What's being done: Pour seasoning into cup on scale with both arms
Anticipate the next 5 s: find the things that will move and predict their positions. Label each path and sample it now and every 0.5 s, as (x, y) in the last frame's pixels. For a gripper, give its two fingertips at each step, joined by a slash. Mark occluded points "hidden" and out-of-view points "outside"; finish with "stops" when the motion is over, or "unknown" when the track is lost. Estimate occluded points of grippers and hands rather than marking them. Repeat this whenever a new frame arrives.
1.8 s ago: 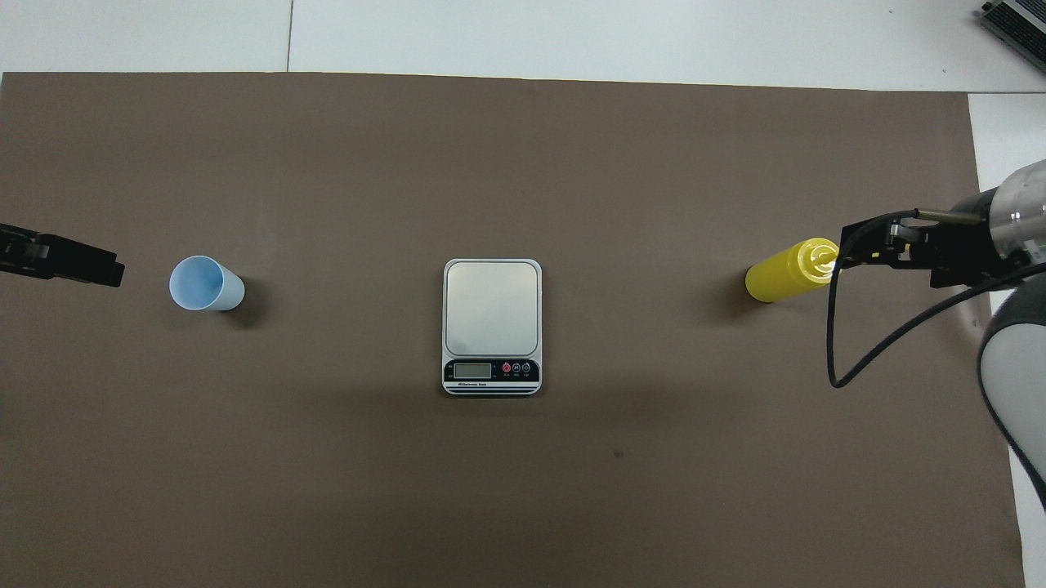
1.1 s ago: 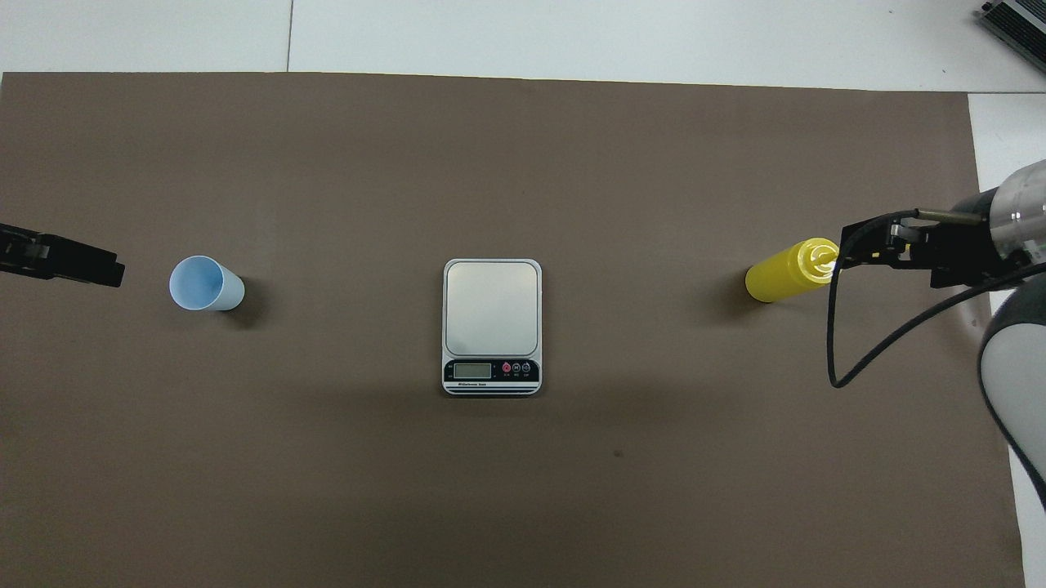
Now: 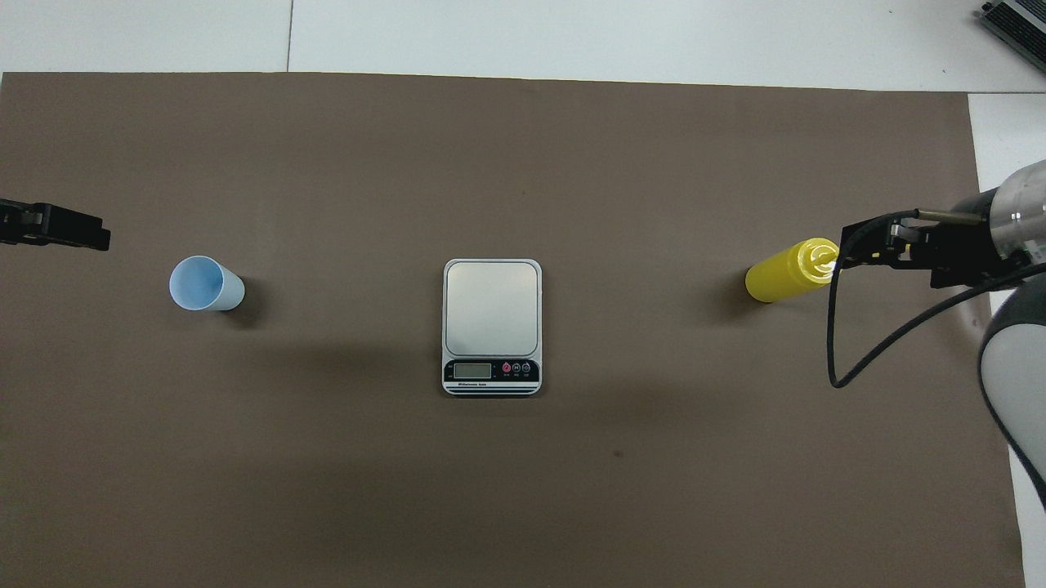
light blue cup: (206, 284) (206, 284) (206, 284) (206, 284) (206, 284) (207, 284) (196, 273) (200, 262) (263, 262) (353, 268) (457, 284)
robot's left gripper: (95, 238)/(6, 232) (128, 250)/(53, 250) (164, 262)/(96, 270) (187, 280)/(124, 295) (203, 286)/(144, 303) (194, 293)/(167, 300) (172, 281)/(170, 282) (157, 262)/(154, 262) (245, 264)/(242, 264) (357, 272)/(354, 272) (438, 289)/(435, 290)

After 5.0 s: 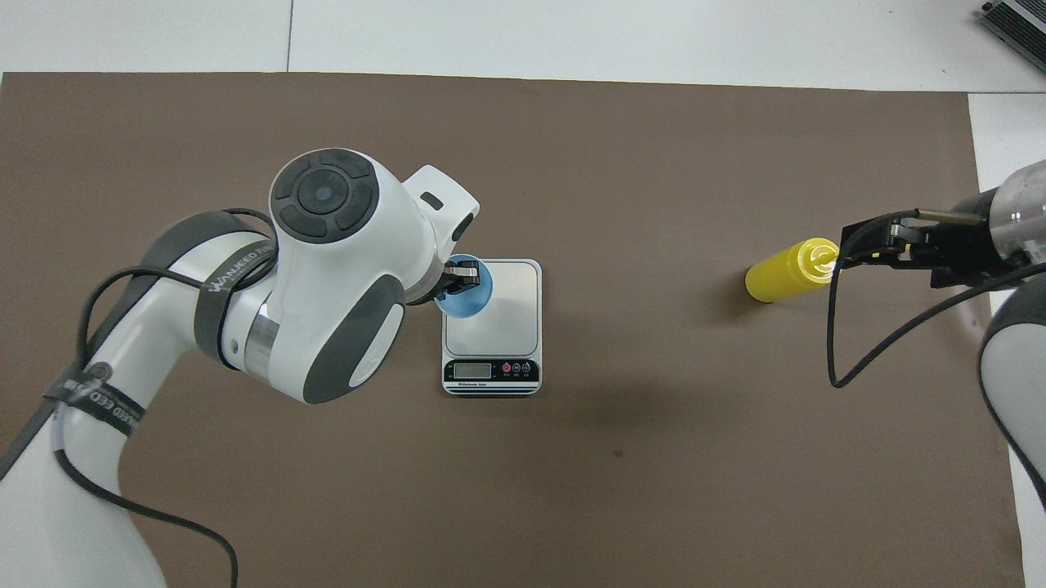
light blue cup: (463, 286) (482, 302) (495, 315) stops
robot's left gripper: (440, 290)/(438, 290) (457, 304)/(455, 305) (470, 317)/(468, 317) (468, 312)/(466, 312) (473, 313)/(459, 315) (472, 284)/(407, 294) (358, 246)/(282, 257) (234, 263)/(152, 256) (175, 270)/(91, 257) (148, 274)/(60, 262) (140, 268)/(51, 257)
robot's right gripper: (935, 275)/(846, 258) (935, 275)/(846, 258) (935, 275)/(846, 258) (936, 275)/(847, 257) (943, 275)/(854, 256) (947, 275)/(858, 256) (972, 280)/(883, 266) (993, 284)/(921, 294) (956, 283)/(908, 308) (899, 274)/(866, 303) (845, 261)/(813, 293)

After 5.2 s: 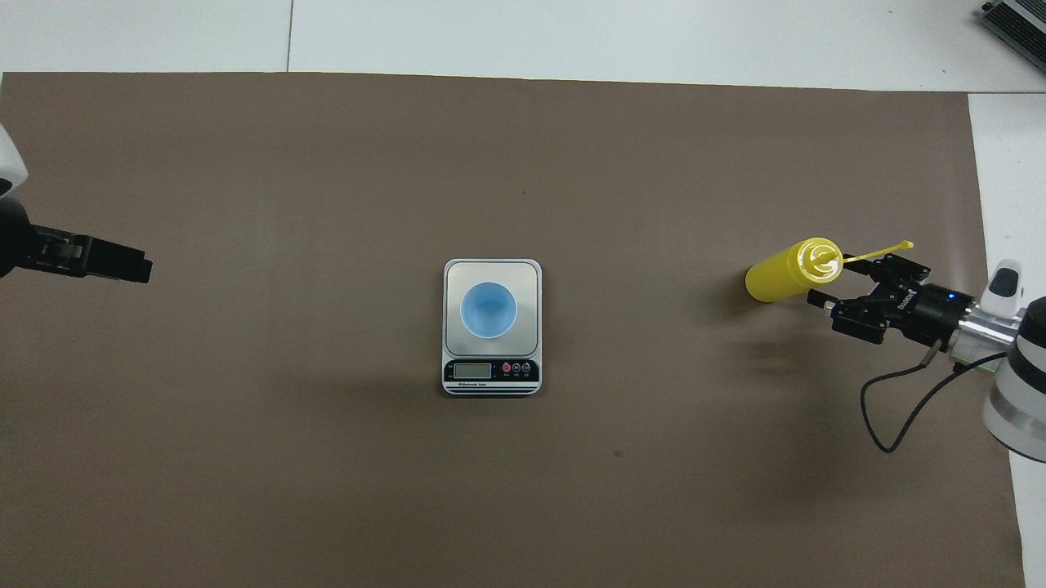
yellow squeeze bottle: (793, 271) (785, 269) (782, 267) (776, 261) (780, 248) (779, 226) (761, 211) (734, 211) (708, 215) (680, 216) (658, 213)
robot's right gripper: (838, 257)/(806, 291) (801, 245)/(769, 283) (789, 243)/(757, 280) (768, 241)/(745, 268) (777, 225)/(755, 250) (774, 201)/(756, 225) (751, 193)/(732, 219) (723, 194)/(702, 222) (706, 194)/(683, 223) (675, 195)/(658, 226) (647, 185)/(636, 218)

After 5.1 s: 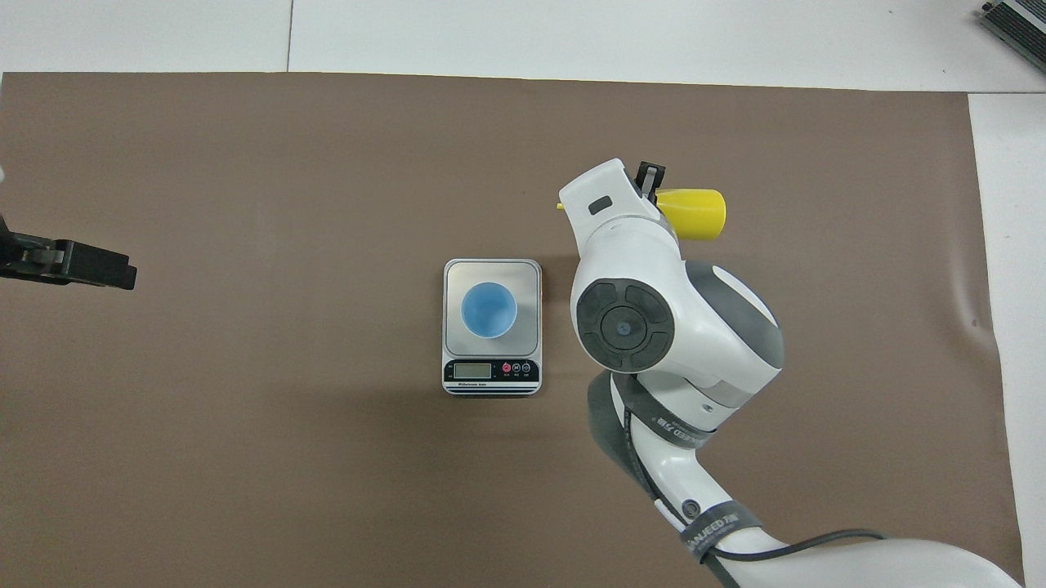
yellow squeeze bottle: (654, 212) (610, 221) (585, 228) (584, 232) (576, 240) (573, 241) (572, 239) (572, 238) (560, 255) (588, 226) (623, 234)
robot's right gripper: (643, 184)/(632, 217) (597, 196)/(592, 229) (569, 203)/(575, 233) (565, 208)/(576, 237) (560, 218)/(572, 246) (557, 220)/(570, 247) (555, 217)/(569, 244) (551, 223)/(565, 250) (543, 233)/(559, 259) (568, 203)/(580, 233) (602, 208)/(602, 243)

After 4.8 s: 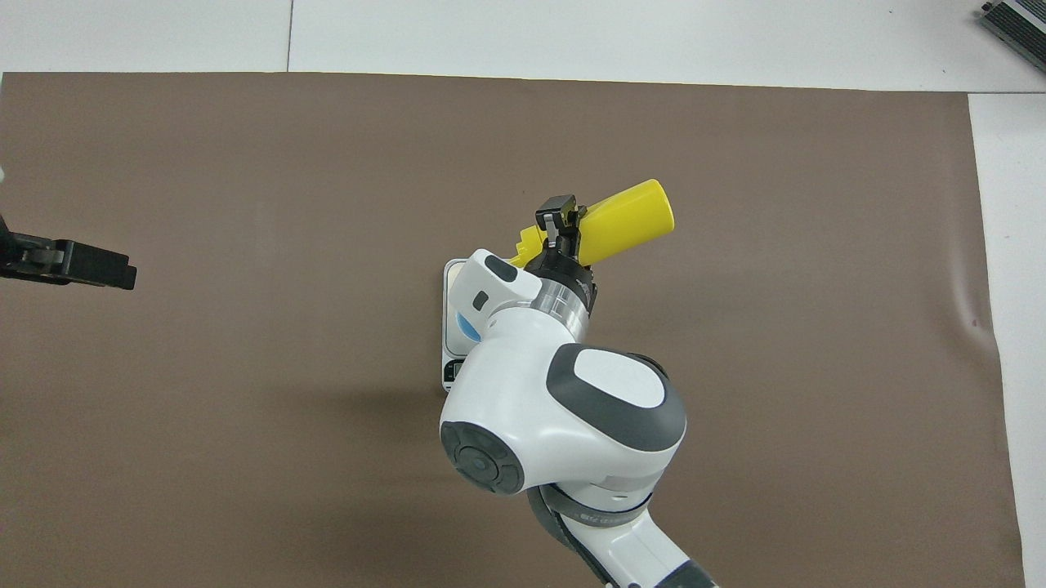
yellow squeeze bottle: (598, 229) (663, 243) (730, 225) (778, 223) (789, 259) (798, 276) (803, 279) stops
robot's right gripper: (583, 207)/(589, 240) (651, 212)/(637, 248) (739, 201)/(720, 234) (787, 217)/(772, 246) (777, 248)/(762, 275) (785, 255)/(771, 279) (806, 249)/(782, 287) (817, 248)/(789, 294) (867, 281)/(844, 332) (963, 268)/(936, 325) (978, 267)/(934, 318)

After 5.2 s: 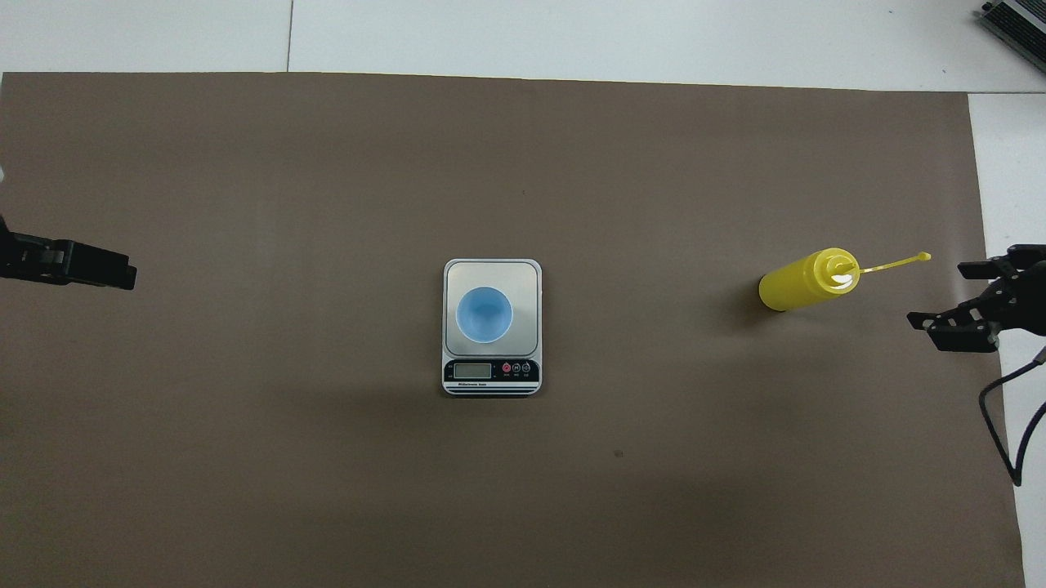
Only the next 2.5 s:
robot's right gripper: (968, 270)/(920, 317) (945, 270)/(881, 300) (920, 264)/(841, 282) (914, 253)/(819, 268) (974, 238)/(875, 244) (971, 267)/(880, 266)

